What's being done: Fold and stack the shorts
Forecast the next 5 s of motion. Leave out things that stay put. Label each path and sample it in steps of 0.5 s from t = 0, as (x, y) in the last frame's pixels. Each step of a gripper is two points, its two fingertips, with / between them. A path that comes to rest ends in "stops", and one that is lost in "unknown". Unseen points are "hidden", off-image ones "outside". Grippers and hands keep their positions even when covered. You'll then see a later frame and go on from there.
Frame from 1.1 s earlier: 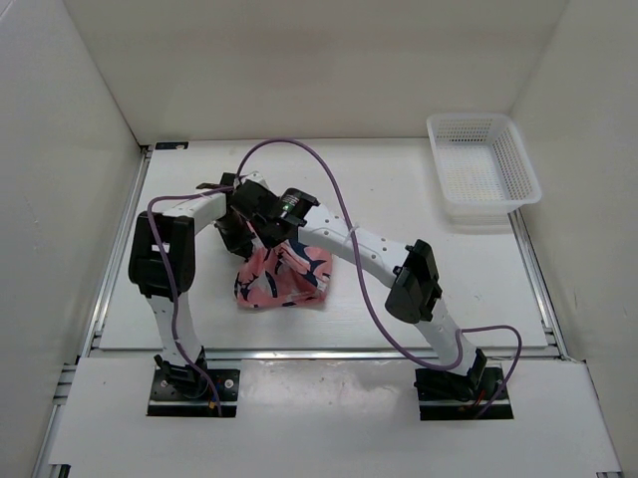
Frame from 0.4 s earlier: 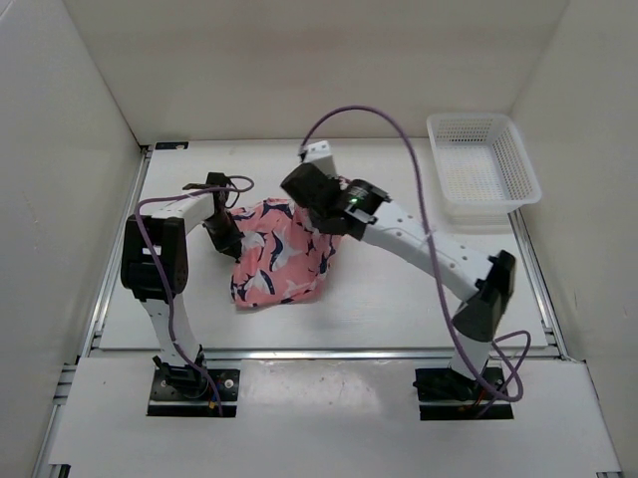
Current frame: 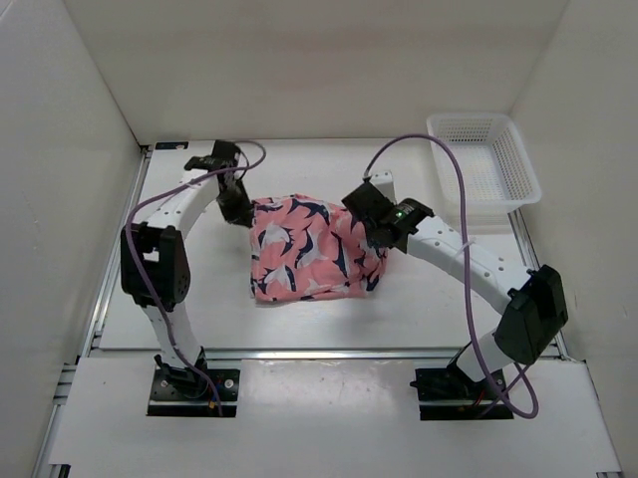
pink shark-print shorts: (317, 249) (324, 255) (332, 259) (329, 252) (315, 249) (305, 251) (298, 252) stops
robot's left gripper: (252, 226)/(252, 226) (341, 216)/(341, 216) (342, 232)/(342, 232) (261, 220)/(261, 220) (260, 256)/(260, 256) (259, 255)/(259, 255) (234, 232)/(234, 232) (280, 215)/(280, 215) (271, 227)/(271, 227) (265, 251)/(265, 251) (235, 188)/(260, 182)
robot's right gripper: (385, 235)/(385, 235) (402, 251)/(402, 251) (416, 254)/(416, 254) (406, 233)/(406, 233) (353, 216)/(353, 216) (270, 242)/(290, 229) (310, 218)/(317, 215) (319, 242)/(319, 242) (308, 246)/(332, 242) (320, 270)/(325, 269) (338, 218)/(374, 213)

